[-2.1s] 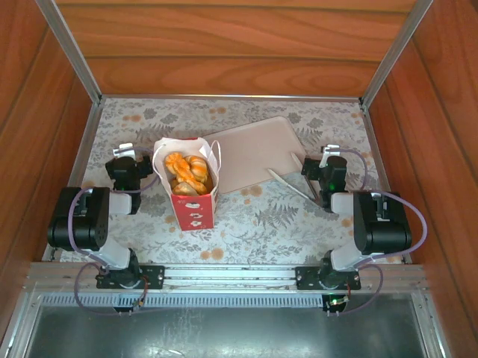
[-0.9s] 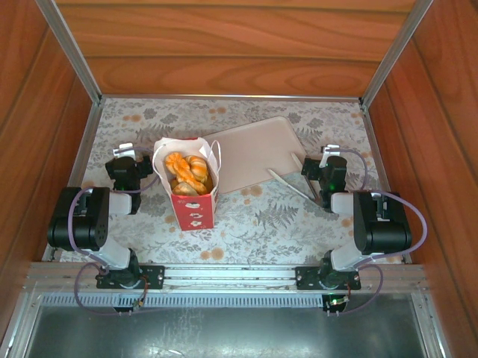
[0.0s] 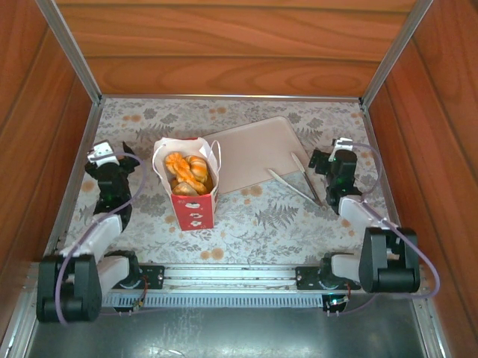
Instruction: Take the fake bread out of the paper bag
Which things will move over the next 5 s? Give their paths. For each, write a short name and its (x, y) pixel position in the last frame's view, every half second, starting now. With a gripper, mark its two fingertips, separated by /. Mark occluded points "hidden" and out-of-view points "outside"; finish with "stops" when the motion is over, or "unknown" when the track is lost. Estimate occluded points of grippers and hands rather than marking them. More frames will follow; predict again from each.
red paper bag: (188, 183) (188, 183) (188, 183) (188, 183) (188, 183) (189, 183) (186, 180) (178, 170) (170, 161) (170, 139) (171, 133)
oval bread roll: (184, 190) (184, 190) (184, 190) (184, 190) (184, 190) (184, 190) (180, 185) (170, 173) (159, 160) (156, 148) (156, 143)
long braided bread: (185, 172) (185, 172) (185, 172) (185, 172) (185, 172) (186, 172) (183, 169) (175, 160) (167, 151) (172, 141) (170, 135)
round striped bun: (196, 169) (196, 169) (196, 169) (196, 169) (196, 169) (196, 169) (193, 165) (184, 156) (176, 148) (185, 136) (184, 131)
robot's left gripper: (95, 154)/(123, 143) (77, 159)/(101, 138) (102, 159)/(122, 142) (136, 157)/(160, 145) (146, 172)/(172, 160) (145, 174)/(172, 161) (153, 166)/(165, 160) (159, 161)/(160, 160) (155, 132)/(155, 132) (164, 106)/(164, 106) (167, 99)/(167, 99)
robot's right gripper: (317, 149)/(343, 155) (323, 152)/(347, 164) (321, 157)/(344, 171) (320, 160)/(343, 175) (321, 159)/(344, 174) (322, 156)/(344, 171) (319, 154)/(341, 169) (319, 152)/(341, 167) (306, 152)/(329, 164) (293, 154)/(316, 164) (297, 171)/(320, 181)

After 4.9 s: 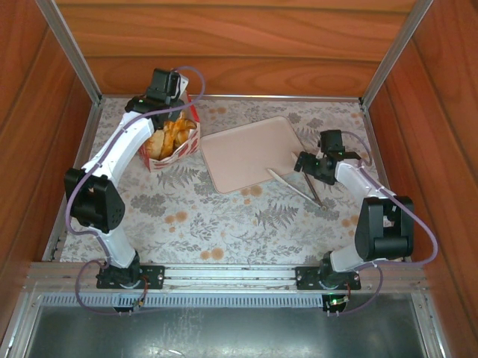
red paper bag: (170, 134) (175, 130) (176, 132) (177, 133) (178, 135) (178, 136) (179, 137) (179, 137) (180, 138) (181, 139) (183, 141)
metal tongs with white tips: (300, 183) (300, 183) (296, 182) (292, 182) (288, 181) (285, 181) (276, 181) (272, 180) (275, 180) (267, 165) (248, 159)
oval bread roll: (155, 145) (162, 137) (163, 139) (164, 141) (164, 143) (164, 144) (165, 144) (165, 145) (164, 146) (165, 148) (167, 149)
long braided bread: (170, 136) (173, 131) (174, 133) (174, 135) (175, 137) (175, 137) (177, 138) (177, 138) (177, 139) (179, 142) (180, 143)
round striped bun: (183, 133) (186, 125) (188, 128) (190, 131) (192, 133) (193, 133) (194, 134) (194, 134) (194, 135) stops
robot's left gripper: (166, 100)/(167, 100) (165, 95)/(165, 95) (169, 99)/(169, 99) (172, 98)/(172, 98) (172, 98)/(172, 98) (173, 98)/(173, 99) (172, 100)/(173, 100) (172, 101)/(173, 101) (173, 103)/(173, 103) (179, 107)/(179, 108) (179, 108)/(179, 109)
robot's right gripper: (297, 165)/(320, 175) (294, 180)/(315, 191) (284, 186)/(304, 196) (279, 187)/(302, 195) (280, 188)/(300, 192) (280, 191)/(295, 193) (268, 194)/(284, 194) (265, 189)/(284, 190) (272, 190)/(278, 190) (265, 170)/(270, 170) (243, 169)/(248, 169)

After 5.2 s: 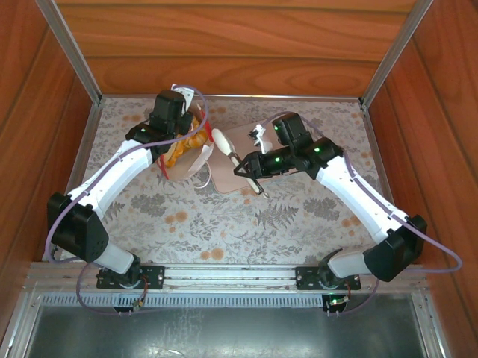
metal tongs with white tips: (239, 162) (222, 164) (211, 161) (204, 155) (201, 154) (198, 154) (196, 154) (196, 155) (204, 157) (219, 161) (244, 159)
oval bread roll: (168, 149) (168, 149) (168, 149) (168, 149) (168, 149) (168, 149) (168, 149) (169, 149) (175, 146) (186, 142) (209, 135)
long braided bread: (180, 143) (180, 143) (181, 143) (181, 144) (181, 144) (181, 144) (181, 144) (182, 144) (180, 149) (178, 154) (179, 153)
robot's right gripper: (235, 173)/(241, 173) (221, 177)/(228, 176) (207, 168)/(215, 169) (200, 161)/(210, 162) (197, 159)/(207, 160) (193, 162)/(202, 161) (193, 162)/(204, 161) (194, 161)/(201, 160) (205, 168)/(212, 167) (215, 168)/(221, 167) (237, 171)/(243, 171)

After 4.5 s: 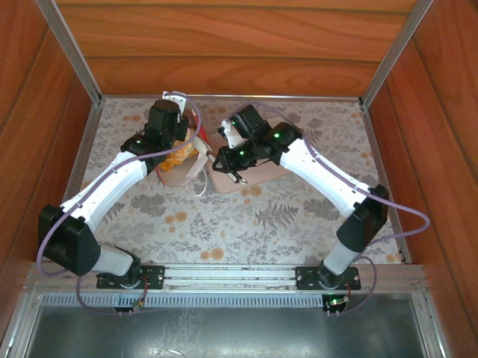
metal tongs with white tips: (219, 161) (244, 159) (268, 152) (283, 142) (284, 138) (282, 143) (279, 147) (277, 144) (274, 141) (275, 139) (277, 138)
oval bread roll: (186, 142) (209, 135) (239, 125) (268, 115) (279, 117) (281, 123) stops
robot's right gripper: (214, 168)/(220, 167) (236, 171)/(242, 171) (265, 159)/(271, 160) (278, 146)/(282, 150) (276, 139)/(279, 144) (273, 145)/(276, 150) (270, 148)/(275, 162) (270, 151)/(274, 157) (260, 146)/(263, 150) (264, 142)/(267, 146) (265, 141)/(268, 145)

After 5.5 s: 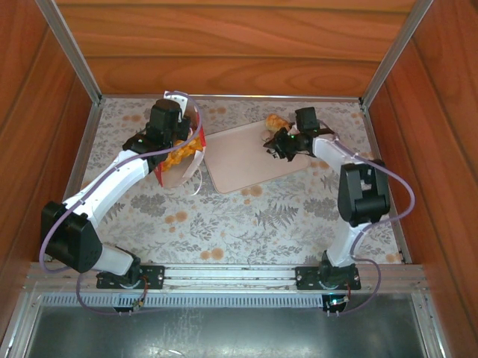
red paper bag: (177, 147) (177, 147) (176, 147) (177, 148) (184, 153) (186, 154) (185, 155) (184, 155) (181, 155) (177, 155) (176, 155)
metal tongs with white tips: (273, 142) (253, 150) (233, 158) (218, 166) (218, 166) (218, 163) (218, 161) (218, 162) (223, 163) (246, 158) (275, 149)
long braided bread: (180, 153) (181, 152) (181, 151) (183, 151) (192, 153) (193, 154) (193, 155) (194, 155) (199, 155) (218, 147) (248, 131)
robot's left gripper: (177, 113)/(178, 113) (179, 113)/(179, 113) (181, 113)/(181, 113) (182, 115)/(183, 115) (188, 123)/(188, 123) (194, 128)/(195, 128) (195, 129)/(195, 129) (196, 127)/(196, 128) (191, 125)/(192, 125) (185, 123)/(185, 123) (182, 122)/(182, 122)
robot's right gripper: (264, 145)/(267, 149) (257, 150)/(261, 154) (229, 169)/(235, 171) (213, 175)/(220, 176) (216, 175)/(228, 178) (217, 169)/(231, 175) (213, 164)/(224, 170) (214, 168)/(222, 171) (219, 169)/(227, 171) (243, 168)/(251, 170) (272, 158)/(280, 160)

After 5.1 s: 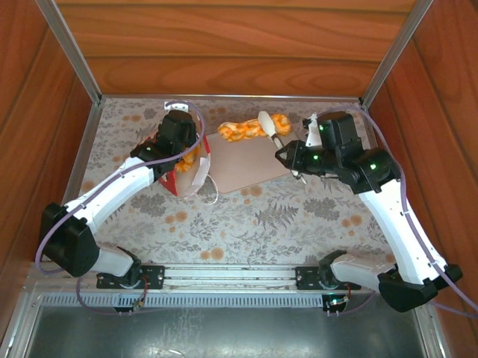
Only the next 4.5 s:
metal tongs with white tips: (281, 147) (270, 143) (261, 145) (255, 145) (256, 145) (259, 142) (262, 146) (252, 153) (238, 161) (223, 168)
long braided bread: (255, 128) (246, 134) (236, 140) (231, 143) (231, 142) stops
robot's right gripper: (277, 155)/(285, 158) (266, 149)/(274, 153) (255, 149)/(263, 155) (251, 145)/(261, 156) (253, 142)/(261, 152) (257, 141)/(264, 148) (257, 144)/(264, 150) (262, 150)/(268, 156) (243, 167)/(249, 168) (226, 176)/(232, 176)

